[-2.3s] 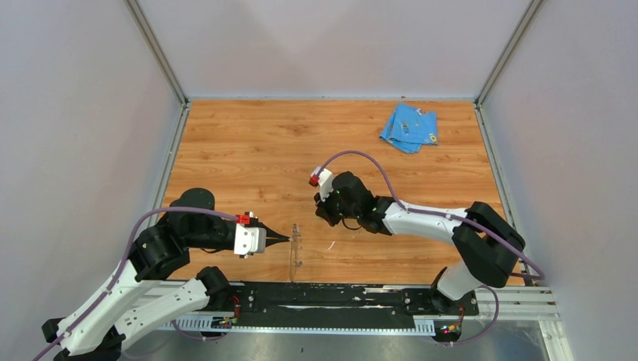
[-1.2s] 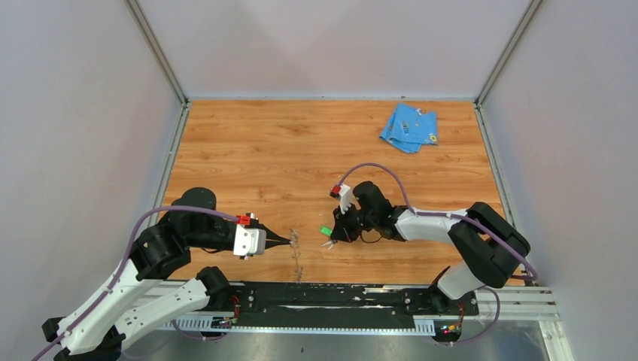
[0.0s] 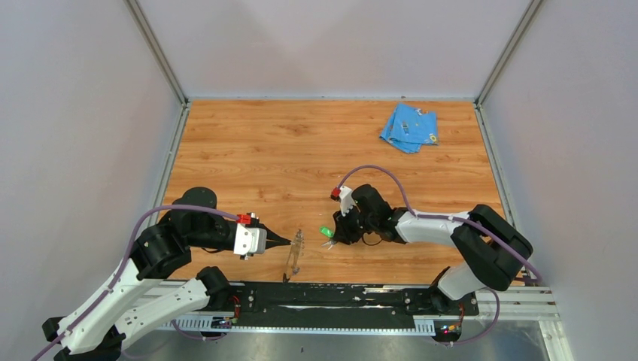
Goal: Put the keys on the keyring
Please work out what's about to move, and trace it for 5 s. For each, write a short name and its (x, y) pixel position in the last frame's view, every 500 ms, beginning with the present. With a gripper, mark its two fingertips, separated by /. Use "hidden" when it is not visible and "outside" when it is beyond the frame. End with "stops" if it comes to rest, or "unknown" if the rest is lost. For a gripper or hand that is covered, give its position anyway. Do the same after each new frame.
flat metal keyring plate: (294, 255) (292, 257) (290, 257) (291, 258) (296, 261) (303, 261) (308, 253) (312, 252) (316, 249) (317, 249) (314, 245)
key with blue tag: (296, 269) (298, 273) (296, 270) (298, 271) (301, 278) (306, 281) (310, 275) (314, 281) (315, 282) (317, 278) (319, 257)
robot's left gripper: (291, 243)/(291, 243) (291, 243)/(291, 243) (291, 243)/(291, 243) (291, 243)/(291, 243) (292, 252)/(292, 252) (301, 246)/(301, 246) (304, 237)/(304, 237) (309, 233)/(309, 233) (312, 232)/(312, 232) (313, 230)/(313, 230) (313, 225)/(313, 225)
robot's right gripper: (334, 238)/(336, 235) (334, 238)/(337, 234) (335, 236)/(335, 236) (334, 231)/(334, 231) (340, 217)/(340, 217) (328, 233)/(328, 233) (338, 229)/(338, 229) (332, 231)/(332, 231) (329, 231)/(329, 231) stops

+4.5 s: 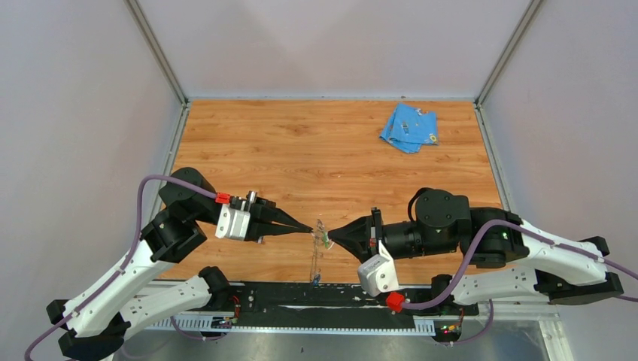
flat metal keyring plate: (317, 249) (314, 244) (314, 246) (315, 246) (317, 245) (315, 245) (303, 246) (289, 246) stops
key with blue tag: (317, 278) (319, 255) (320, 259) (319, 262) (318, 262) (317, 262) (317, 259) stops
robot's left gripper: (313, 230)/(313, 230) (313, 224)/(313, 224) (312, 224)/(312, 224) (312, 223)/(312, 223) (312, 222)/(312, 222) (312, 222)/(312, 222) (311, 222)/(311, 222) (308, 205)/(307, 222) (261, 226)/(260, 247) (256, 234)/(252, 250) (257, 240)/(256, 244)
robot's right gripper: (327, 235)/(327, 235) (326, 231)/(326, 231) (327, 224)/(327, 224) (326, 225)/(326, 225) (325, 226)/(325, 226) (323, 228)/(323, 228) (326, 226)/(326, 226) (334, 223)/(334, 223) (350, 215)/(350, 215) (355, 217)/(355, 217) (360, 226)/(360, 226)

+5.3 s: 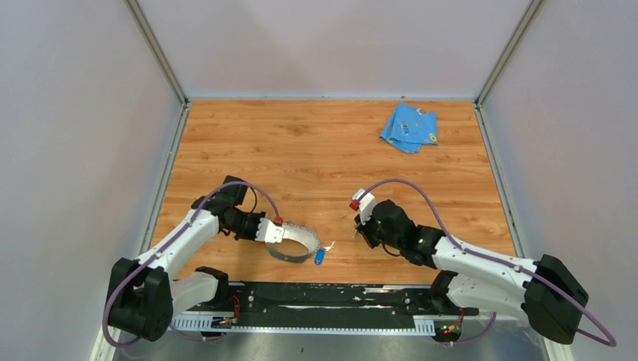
flat metal keyring plate: (293, 242) (276, 224) (308, 247) (304, 251) (294, 234) (289, 229) (292, 232) (306, 236) (317, 240) (325, 249) (330, 254)
key with blue tag: (320, 255) (273, 240) (348, 266) (328, 277) (286, 246) (271, 237) (285, 242) (318, 251) (322, 257) (311, 257) (305, 256)
robot's left gripper: (262, 234)/(262, 234) (284, 215)/(284, 215) (292, 229)/(292, 229) (295, 237)/(295, 237) (301, 222)/(301, 222) (301, 220)/(301, 220) (300, 217)/(300, 217) (301, 219)/(300, 220) (299, 219)/(296, 232) (299, 212)/(299, 218) (295, 219)/(294, 230)
robot's right gripper: (358, 228)/(358, 228) (354, 232)/(354, 232) (348, 222)/(359, 210) (333, 204)/(336, 186) (312, 231)/(311, 216) (300, 219)/(300, 211) (299, 213)/(299, 213) (300, 215)/(300, 215) (307, 214)/(307, 214) (306, 211)/(306, 210) (353, 252)/(376, 238)

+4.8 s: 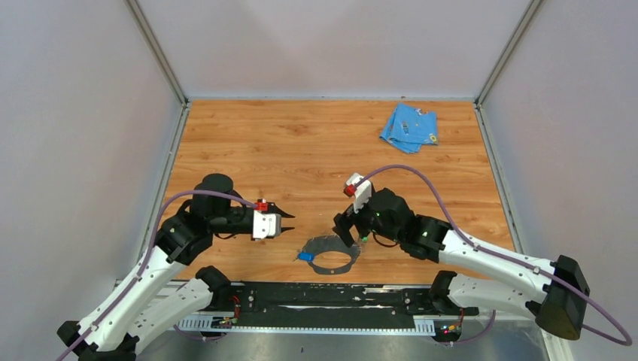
flat metal keyring plate: (330, 254) (330, 254) (330, 254) (326, 253) (319, 251) (319, 249) (326, 244) (321, 235) stops
key with green tag: (363, 237) (363, 233) hidden hidden hidden (303, 228) (304, 241) hidden hidden hidden hidden
key with blue tag: (305, 256) (305, 256) (305, 256) (309, 260) (316, 266) (329, 268) (346, 262) (336, 257) (322, 251) hidden hidden
robot's left gripper: (295, 218)/(295, 227) (295, 219)/(294, 234) (295, 219)/(294, 234) (295, 219)/(293, 234) (304, 223)/(300, 245) (308, 217)/(307, 232) (307, 224)/(305, 243) (309, 238)/(308, 242) (307, 243)/(307, 243) (306, 243)/(306, 243) (306, 238)/(306, 238)
robot's right gripper: (333, 228)/(353, 207) (361, 261)/(381, 252) (353, 251)/(365, 245) (358, 250)/(358, 250) (325, 233)/(325, 233) (313, 232)/(313, 232) (308, 235)/(308, 235) (305, 238)/(305, 238) (309, 238)/(307, 228) (316, 248)/(312, 229) (316, 251)/(311, 228)

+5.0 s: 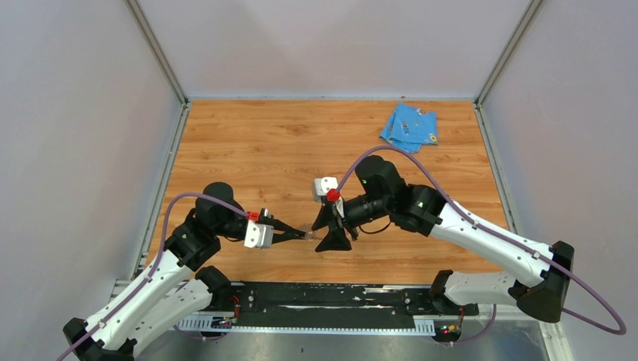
flat metal keyring plate: (319, 234) (324, 238) (326, 240) (325, 240) (309, 259) (293, 277) stops
key with green tag: hidden (288, 244) (295, 245) (295, 244) (277, 267) (259, 289) (259, 289) hidden (257, 288) stops
key with blue tag: hidden (339, 241) (341, 268) (320, 260) hidden hidden hidden hidden hidden hidden hidden
robot's left gripper: (306, 237)/(306, 237) (307, 231)/(306, 237) (310, 229)/(310, 231) (309, 231)/(309, 231) (309, 234)/(309, 234) (302, 243)/(301, 245) (280, 244)/(278, 252) (269, 295)/(262, 299) (284, 291)/(268, 297) (282, 293)/(271, 300) (279, 296)/(275, 298)
robot's right gripper: (315, 249)/(311, 230) (311, 231)/(311, 231) (313, 232)/(313, 232) (313, 232)/(313, 232) (312, 232)/(313, 227) (319, 249)/(320, 237) (315, 278)/(317, 250) (321, 258)/(330, 231) (340, 239)/(359, 214) (349, 236)/(370, 213) (350, 235)/(371, 213)

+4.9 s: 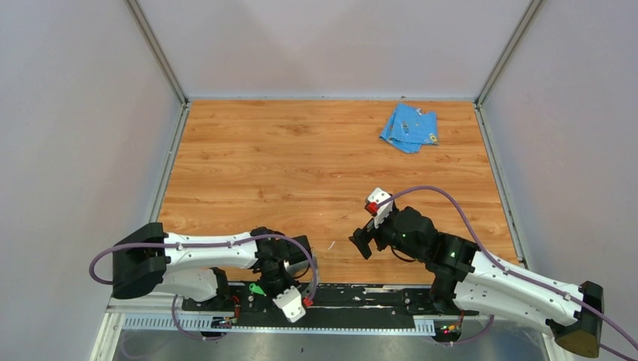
flat metal keyring plate: (294, 275) (301, 268) hidden (333, 225) (335, 235) (338, 217) (336, 227) (333, 239) (300, 267) (288, 269) (287, 266)
key with green tag: (258, 289) hidden hidden (342, 243) (320, 247) (337, 243) (339, 248) (341, 253) (312, 298) (306, 301) (306, 297)
key with blue tag: hidden hidden hidden (330, 242) (324, 269) (331, 239) (329, 250) (327, 264) (308, 253) hidden hidden
robot's left gripper: (279, 294)/(274, 298) (277, 299)/(276, 299) (304, 263)/(304, 263) (330, 217)/(330, 217) (333, 212)/(333, 212) (335, 210)/(335, 210) (334, 210)/(334, 210) (334, 218)/(334, 218) (331, 229)/(331, 229) (303, 202)/(303, 204) (256, 174)/(265, 195)
robot's right gripper: (350, 235)/(371, 213) (351, 235)/(371, 213) (351, 228)/(372, 205) (351, 216)/(368, 181) (342, 228)/(345, 201) (341, 218)/(342, 202) (334, 211)/(334, 210) (337, 216)/(337, 216) (333, 215)/(333, 215) (334, 247)/(340, 228) (302, 278)/(305, 259)

